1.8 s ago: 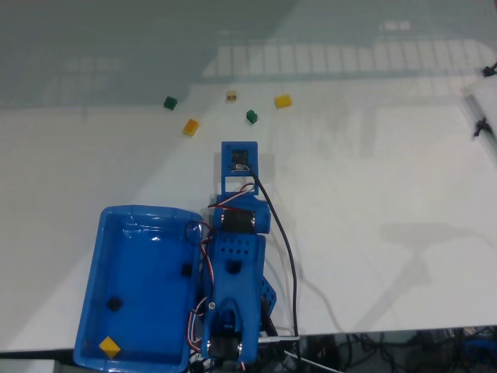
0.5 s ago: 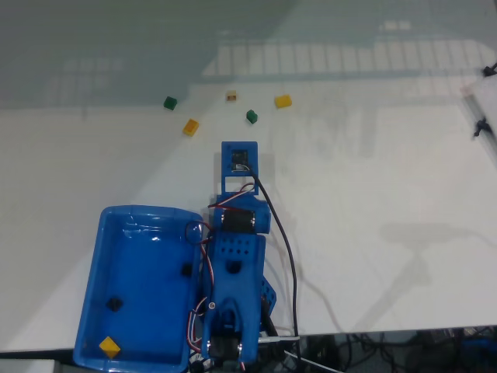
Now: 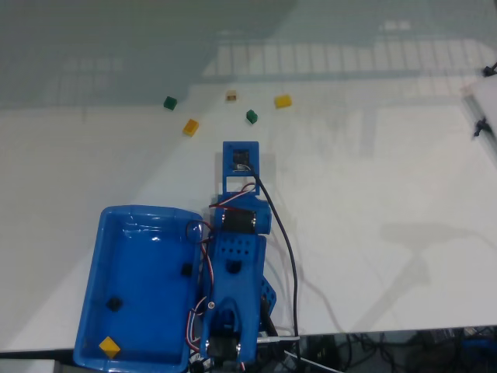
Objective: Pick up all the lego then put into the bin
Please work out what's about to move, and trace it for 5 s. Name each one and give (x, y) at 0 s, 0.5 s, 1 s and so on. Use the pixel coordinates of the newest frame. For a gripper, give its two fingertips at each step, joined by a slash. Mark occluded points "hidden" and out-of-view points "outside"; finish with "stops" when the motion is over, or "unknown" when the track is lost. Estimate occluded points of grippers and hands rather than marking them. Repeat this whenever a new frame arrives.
gripper: (250, 212)/(250, 212) (250, 212)/(249, 212) (250, 190)/(236, 187) (254, 132)/(230, 107) (256, 109)/(242, 82) (261, 119)/(252, 97) (258, 123)/(250, 107) (256, 123)/(250, 111) (255, 115)/(252, 110) (147, 157)/(141, 154) (133, 244)/(126, 246)

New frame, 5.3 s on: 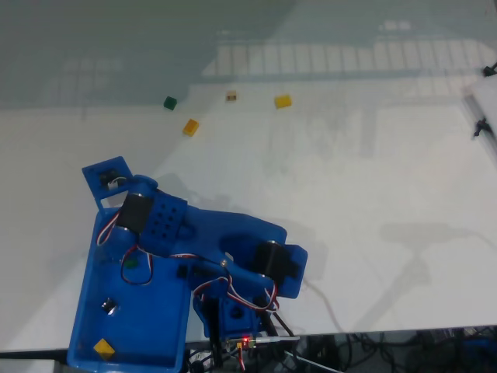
yellow lego brick: (283, 101) (283, 101) hidden hidden hidden hidden hidden hidden hidden (128, 284) (117, 295)
gripper: (137, 244)/(104, 254) (195, 100)/(161, 69) (283, 89)/(273, 54) (289, 100)/(282, 77) (285, 106)/(279, 89) (285, 105)/(282, 97) (278, 103)/(276, 98) (148, 131)/(142, 128) (123, 252)/(116, 254) (130, 253)/(92, 269) (155, 141)/(113, 126)

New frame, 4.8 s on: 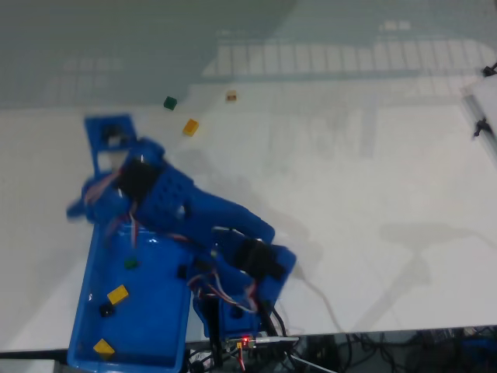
orange lego brick: (190, 127) hidden (190, 127) hidden (193, 128) hidden hidden hidden (118, 276) (113, 279) (113, 279)
gripper: (122, 209)/(75, 212) (204, 123)/(173, 105) (212, 132)/(189, 119) (207, 130)/(184, 118) (202, 130)/(190, 124) (199, 120)/(195, 117) (119, 159)/(112, 158) (128, 247)/(121, 252) (130, 234)/(95, 253) (165, 116)/(121, 102) (190, 109)/(162, 91)

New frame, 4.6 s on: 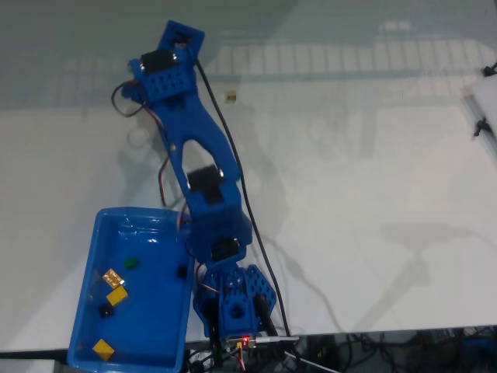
gripper: (173, 110)/(132, 93) (190, 111)/(164, 94) (180, 107)/(156, 92) (178, 104)/(162, 94) (177, 104)/(173, 102) (144, 74)/(138, 71) (108, 199)/(101, 202) (127, 237)/(104, 256) (128, 142)/(77, 138) (213, 77)/(193, 41) (232, 85)/(226, 57)

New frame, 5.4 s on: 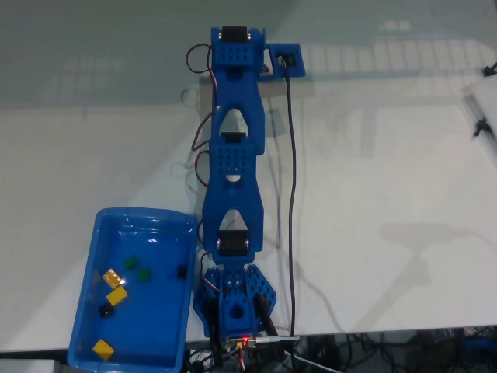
gripper: (238, 91)/(235, 63) (236, 97)/(233, 76) (231, 100)/(228, 84) (231, 101)/(229, 91) (231, 99)/(230, 97) (185, 66)/(182, 64) (129, 190)/(125, 192) (151, 244)/(147, 249) (147, 225)/(124, 245) (189, 121)/(158, 128) (236, 155)/(207, 157)

